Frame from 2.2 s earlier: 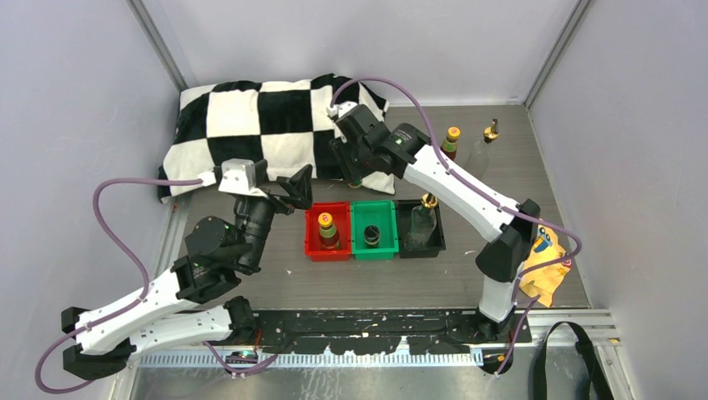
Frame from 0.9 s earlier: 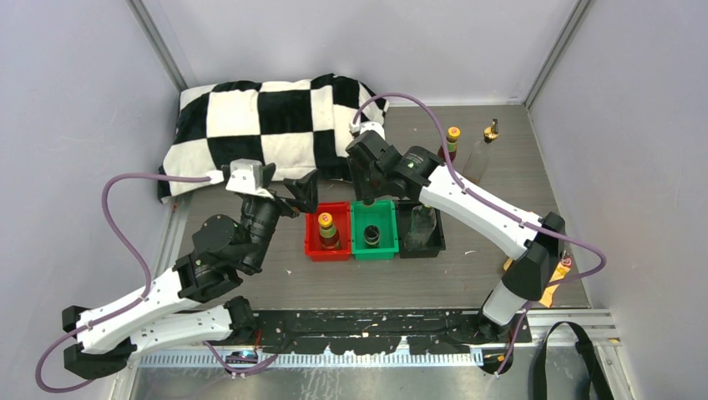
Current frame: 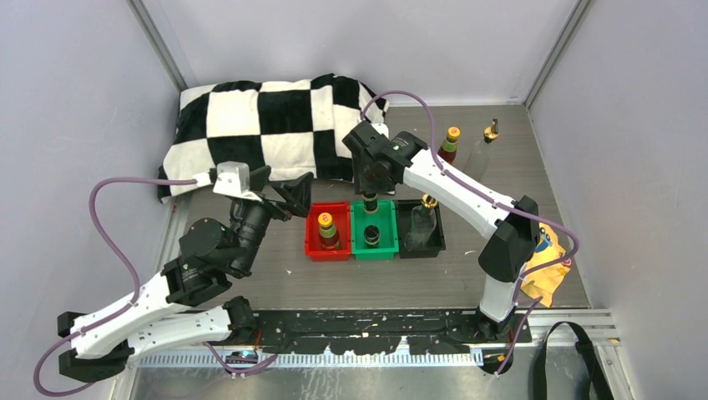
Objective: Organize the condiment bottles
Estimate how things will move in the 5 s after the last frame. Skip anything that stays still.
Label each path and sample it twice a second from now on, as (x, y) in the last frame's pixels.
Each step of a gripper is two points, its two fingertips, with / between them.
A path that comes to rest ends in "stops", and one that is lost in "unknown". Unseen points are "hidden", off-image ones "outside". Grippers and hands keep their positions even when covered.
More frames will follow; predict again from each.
robot's right gripper: (362, 192)/(378, 190) (363, 197)/(378, 196) (361, 202)/(376, 201) (361, 206)/(376, 205) (364, 209)/(379, 209) (364, 210)/(379, 209) (364, 210)/(379, 209) (365, 210)/(380, 209) (364, 211)/(382, 210) (363, 211)/(383, 210) (360, 197)/(380, 196)

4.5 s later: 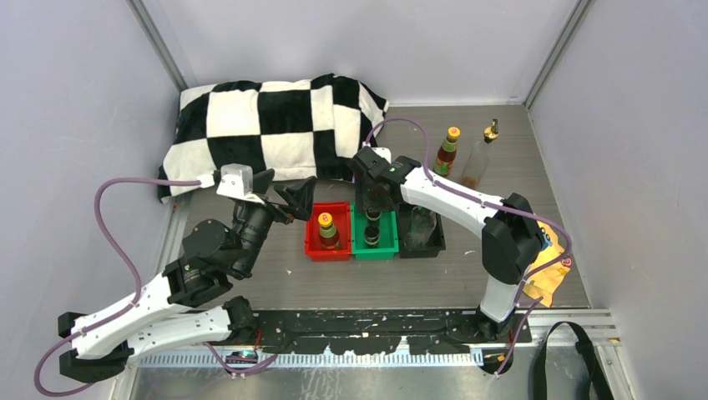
robot's left gripper: (277, 169)/(316, 176) (275, 168)/(315, 174) (280, 134)/(324, 144) (363, 106)/(401, 131) (385, 84)/(415, 105) (403, 99)/(419, 110) (422, 109)/(432, 126) (429, 131)/(441, 153) (428, 118)/(442, 138) (438, 129)/(450, 148) (444, 127)/(455, 147)
robot's right gripper: (363, 211)/(383, 210) (361, 200)/(381, 199) (361, 129)/(384, 130) (423, 111)/(449, 117) (452, 123)/(479, 131) (467, 129)/(494, 138) (480, 137)/(506, 147) (480, 143)/(506, 153) (476, 143)/(502, 152) (478, 138)/(505, 147) (478, 135)/(505, 143)

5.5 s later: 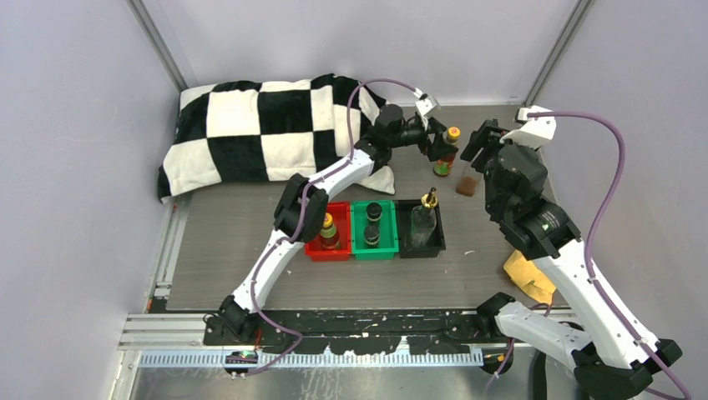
yellow-capped sauce bottle: (447, 152) (447, 152) (447, 152) (447, 152) (447, 152) (447, 152) (447, 153) (444, 158) (433, 158) (420, 146) (402, 134)
robot's left gripper: (447, 130)/(458, 148) (449, 129)/(459, 147) (452, 128)/(462, 146) (455, 133)/(464, 150) (456, 134)/(464, 146) (458, 132)/(464, 140) (457, 133)/(463, 141) (454, 136)/(460, 145) (445, 138)/(452, 146) (434, 127)/(441, 136) (414, 108)/(422, 118)

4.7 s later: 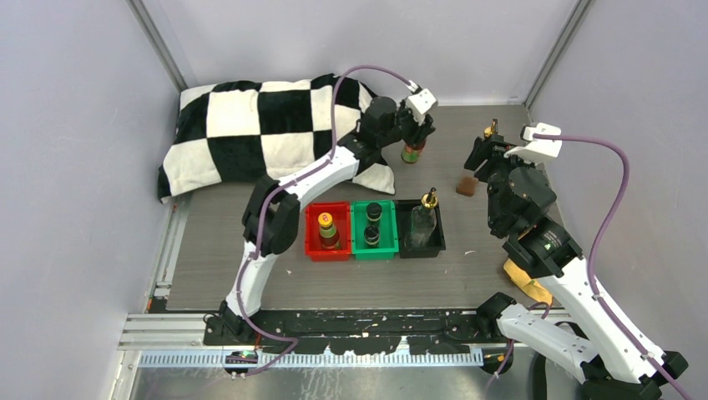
yellow-capped sauce bottle: (415, 140) (392, 134) (368, 139) (343, 161) (330, 177) (326, 194) (327, 201) stops
robot's left gripper: (426, 117)/(434, 126) (406, 110)/(414, 119) (376, 110)/(386, 118) (347, 132)/(358, 138) (321, 144)/(334, 148) (318, 165)/(330, 168) (318, 171)/(330, 174) (321, 176)/(333, 180) stops

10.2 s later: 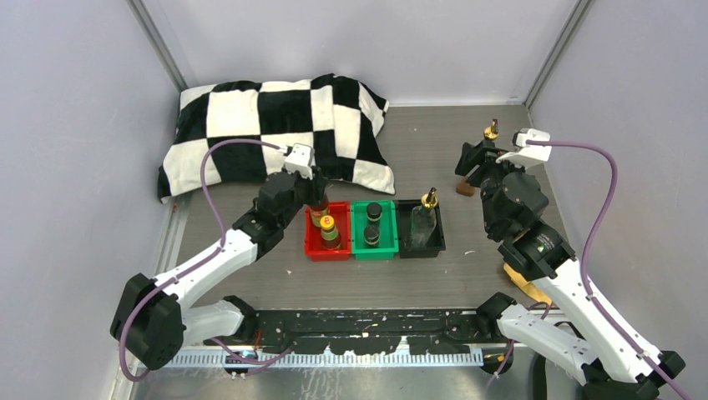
robot's left gripper: (313, 174)/(324, 177) (328, 180)/(337, 185) (330, 181)/(338, 187) (329, 181)/(337, 188) (327, 183)/(335, 191) (326, 182)/(334, 189) (322, 179)/(335, 188) (321, 172)/(334, 182) (311, 158)/(325, 166) (280, 165)/(293, 163) (297, 187)/(309, 187)

